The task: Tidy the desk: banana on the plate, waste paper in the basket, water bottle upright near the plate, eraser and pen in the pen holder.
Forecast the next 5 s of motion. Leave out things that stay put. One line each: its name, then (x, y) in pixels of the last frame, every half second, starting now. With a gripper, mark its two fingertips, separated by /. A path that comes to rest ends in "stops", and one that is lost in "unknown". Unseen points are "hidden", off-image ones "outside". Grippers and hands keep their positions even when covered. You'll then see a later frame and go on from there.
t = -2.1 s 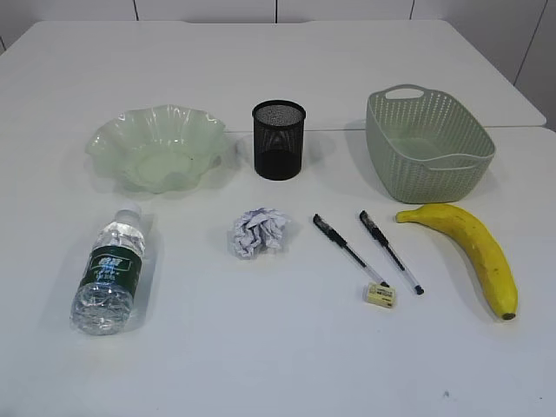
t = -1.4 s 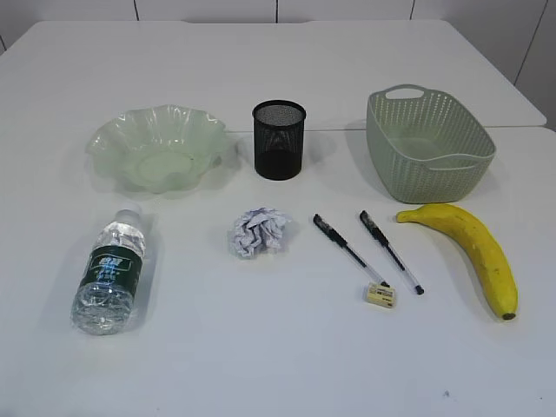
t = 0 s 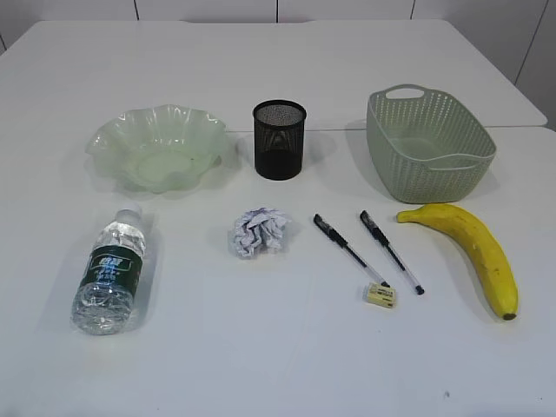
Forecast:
robot's right gripper: outside outside outside outside outside (517, 160)/(553, 156) (490, 190)/(530, 186) (472, 188)/(508, 184) (459, 201)/(494, 198) (443, 219)/(476, 215) (446, 228)/(478, 222)

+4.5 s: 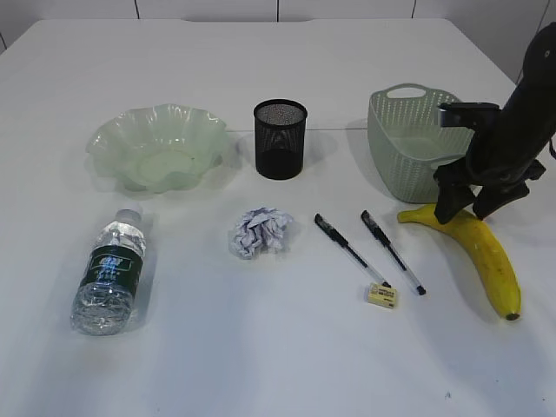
yellow banana: (475, 244) (477, 245) (478, 246) (477, 245) (479, 246) (484, 254) (476, 243) (458, 198) (442, 179) (442, 141) (426, 87)
robot's right gripper: (443, 219)/(476, 214) (446, 228)/(478, 222) (448, 236)/(479, 229) (452, 234)/(477, 229) (465, 234)/(481, 229) (468, 248)/(484, 244) (461, 244)/(478, 241) (445, 190)/(461, 189) (426, 180)/(442, 180) (434, 128)/(452, 127) (417, 86)/(434, 88)

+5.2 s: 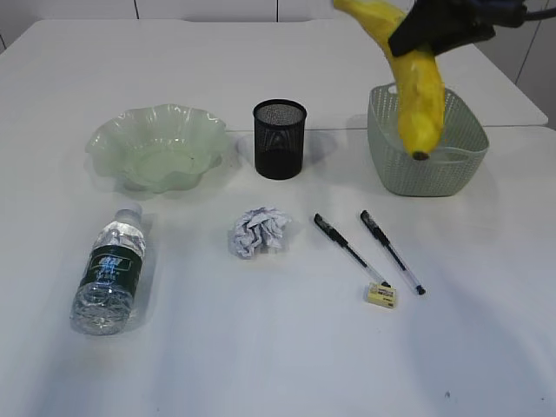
yellow banana: (410, 61) (365, 0) (342, 2) (320, 3) (315, 2) (293, 9) (256, 16) (229, 13) (212, 10) (200, 9) (188, 8)
robot's left gripper: outside outside outside (45, 45)/(61, 8) (97, 15)/outside (114, 26)/outside (141, 53)/(145, 20) (176, 39)/outside (191, 32)/outside (201, 27)/outside (201, 16)/outside
robot's right gripper: (395, 46)/(410, 51) outside outside outside outside outside outside outside outside outside outside

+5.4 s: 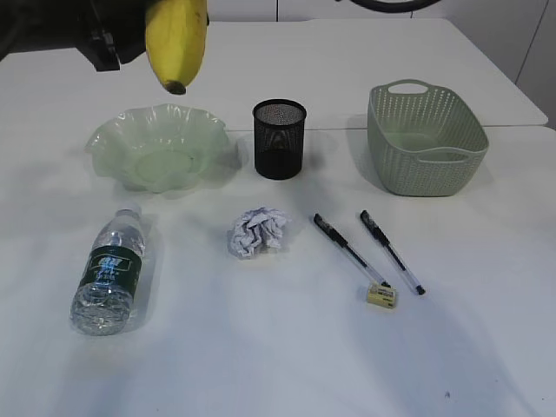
yellow banana: (178, 7) (178, 8) (178, 9) (178, 11) (178, 14) (178, 14) (174, 17) (152, 22) (129, 28) (112, 37) (99, 42)
robot's left gripper: (201, 7)/outside (201, 6)/outside (201, 6)/outside (201, 7)/outside (201, 10)/outside (201, 10)/outside (201, 12)/outside (183, 18)/outside (137, 23)/outside (133, 44)/(137, 27) (111, 42)/(123, 38)
robot's right gripper: outside outside outside outside outside outside outside outside outside (195, 8)/(224, 26) (222, 46)/(250, 52)

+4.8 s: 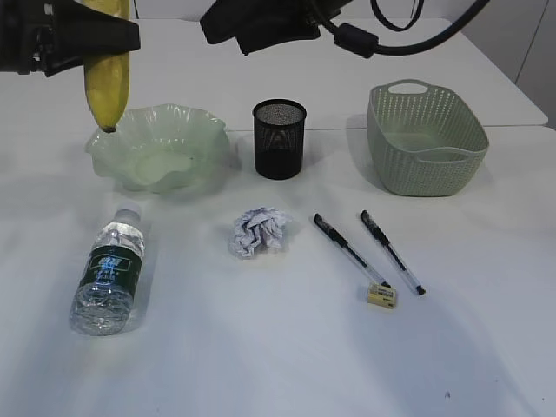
yellow banana: (107, 48) (82, 29) (54, 2) (56, 4) (78, 24) (100, 55) (122, 72) (143, 88) (158, 98) (165, 105) (168, 109)
robot's left gripper: (120, 43)/(130, 35) (87, 22)/(103, 23) outside outside (85, 28)/(102, 27) (97, 82)/(114, 83) (115, 99)/(132, 96) (134, 123)/(150, 118) (154, 124)/(169, 118) (163, 135)/(177, 127) (163, 136)/(177, 128)
robot's right gripper: (213, 35)/(241, 45) (236, 54)/(264, 55) (244, 52)/(272, 49) (250, 49)/(278, 44) (250, 49)/(278, 44) stops

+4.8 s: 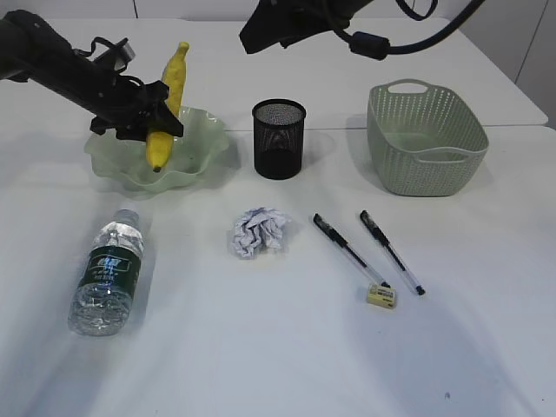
yellow banana: (168, 109) (168, 109) (194, 142) (191, 148) stops
pale green wavy plate: (158, 148) (158, 148) (168, 142) (172, 144) stops
robot's left gripper: (164, 136)/(178, 128) (163, 136)/(177, 128) (162, 136)/(177, 128) (162, 136)/(177, 128) (151, 75)/(167, 68) outside outside outside stops
robot's right gripper: (250, 45)/(278, 40) (250, 45)/(278, 40) (250, 45)/(278, 40) (250, 44)/(278, 39) (249, 44)/(278, 39) (260, 58)/(288, 49) (295, 97)/(318, 82) (310, 105)/(333, 88) (308, 104)/(331, 88) (304, 104)/(328, 88) (303, 155)/(324, 140)

